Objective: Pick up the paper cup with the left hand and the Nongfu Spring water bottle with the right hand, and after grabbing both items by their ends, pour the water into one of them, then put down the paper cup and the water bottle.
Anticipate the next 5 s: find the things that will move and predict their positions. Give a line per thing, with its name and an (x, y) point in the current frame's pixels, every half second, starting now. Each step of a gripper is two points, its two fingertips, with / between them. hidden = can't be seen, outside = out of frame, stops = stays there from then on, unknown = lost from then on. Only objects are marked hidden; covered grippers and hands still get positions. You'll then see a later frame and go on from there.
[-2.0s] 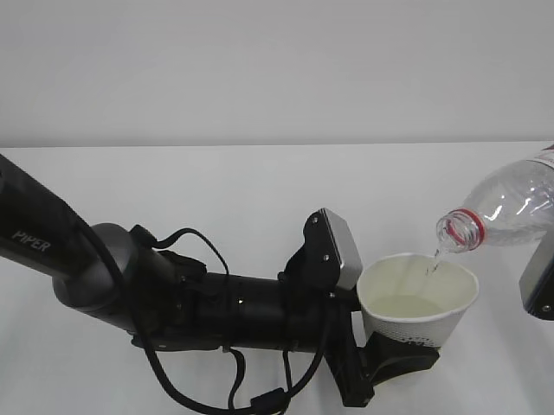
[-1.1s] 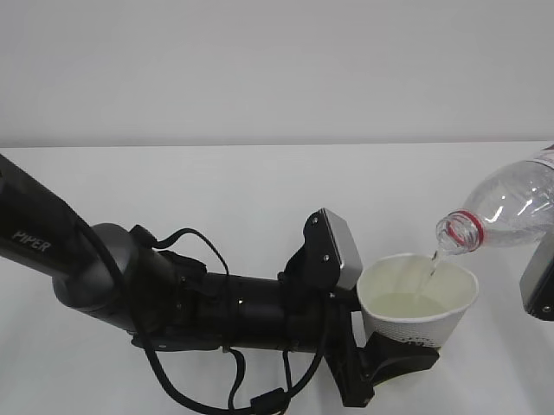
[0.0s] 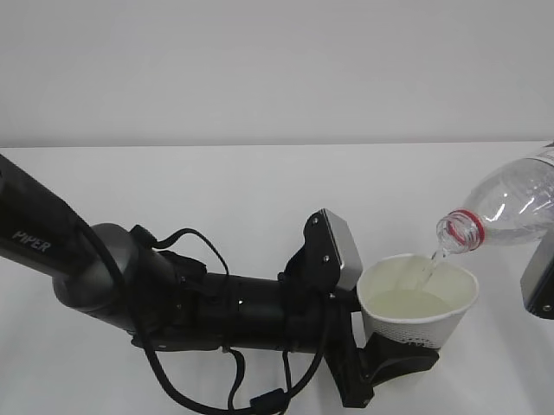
white paper cup: (415, 314) (415, 314) (415, 314) (418, 312) (418, 311) (416, 306) (414, 301) (413, 299) (412, 296) (410, 290) (407, 283)
clear water bottle with red label: (522, 200) (522, 200) (522, 199) (525, 194) (530, 184) (540, 170) (548, 158) (548, 171) (542, 183) (533, 194) (523, 204)
robot's left gripper: (410, 307)/(434, 354) (410, 307)/(434, 354) (410, 307)/(433, 354) (411, 306)/(434, 353) (415, 304)/(438, 351) (412, 296)/(437, 341) (411, 294)/(437, 338) (410, 291)/(436, 334) (408, 287)/(435, 330) (409, 285)/(436, 328) (405, 277)/(434, 316)
robot's right gripper: (547, 184)/outside (548, 183)/outside (548, 183)/outside (547, 182)/outside (544, 182)/outside (541, 180)/outside (535, 176)/outside (534, 172)/outside (536, 164)/outside (516, 200)/outside (495, 239)/(534, 237)

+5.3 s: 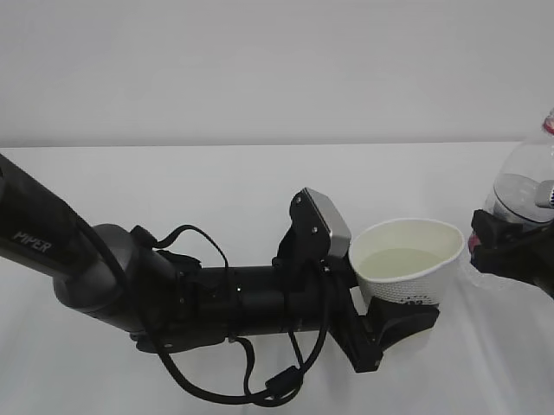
white paper cup: (406, 279) (406, 279) (405, 278) (405, 278) (405, 278) (405, 278) (405, 278) (405, 277) (403, 276) (403, 275) (404, 265)
clear water bottle with red label: (516, 210) (506, 201) (497, 192) (487, 184) (486, 183) (487, 183) (484, 184) stops
robot's left gripper: (403, 272)/(432, 309) (402, 271)/(432, 308) (402, 270)/(432, 308) (402, 270)/(432, 307) (402, 270)/(432, 307) (402, 270)/(432, 307) (402, 270)/(432, 307) (402, 270)/(432, 307) (401, 268)/(431, 304) (400, 267)/(431, 303) (403, 260)/(434, 295)
robot's right gripper: (478, 223)/(516, 222) (458, 195)/(493, 193) (446, 186)/(480, 185) (448, 201)/(482, 200) (446, 201)/(483, 200) (444, 202)/(485, 200) (443, 200)/(488, 198) (441, 198)/(489, 196) (447, 214)/(496, 212) (470, 220)/(523, 218) (504, 201)/outside

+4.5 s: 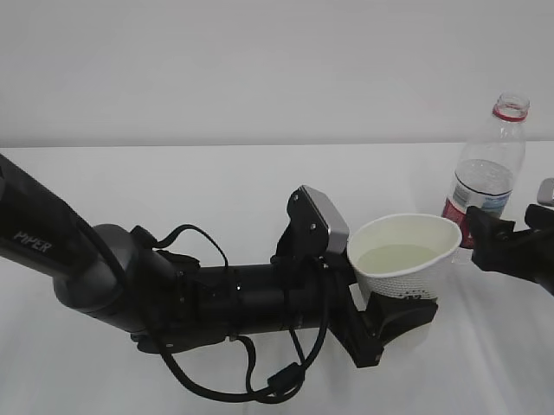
white paper cup: (403, 275) (404, 264) (385, 241) (348, 222) (315, 206) (276, 203) (208, 206) (167, 203) (139, 198) (123, 197) (124, 201)
robot's left gripper: (400, 267)/(431, 303) (403, 258)/(434, 293) (385, 236)/(417, 264) (348, 209)/(376, 232) (313, 201)/(340, 220) (277, 202)/(302, 219) (203, 206)/(232, 219) (160, 203)/(192, 210) (125, 200)/(159, 201) (116, 201)/(151, 202) (117, 205)/(151, 206)
robot's right gripper: (472, 219)/(525, 217) (504, 201)/outside (509, 198)/outside (507, 203)/outside stops

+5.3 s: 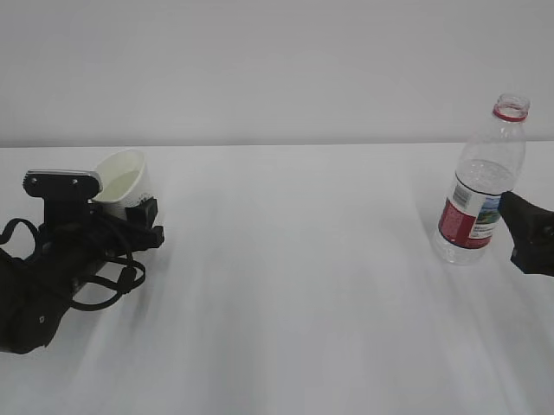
robot's left gripper: (117, 205)/(151, 206) (112, 205)/(155, 206) (109, 205)/(158, 206) (102, 226)/(152, 228) (78, 245)/(129, 248) (70, 220)/(119, 224) (37, 145)/(89, 145) outside/(49, 104) outside outside outside
robot's right gripper: (506, 206)/outside (506, 206)/outside (506, 206)/outside (506, 207)/outside (493, 220)/(547, 213) (520, 178)/outside (547, 102)/outside outside outside outside outside

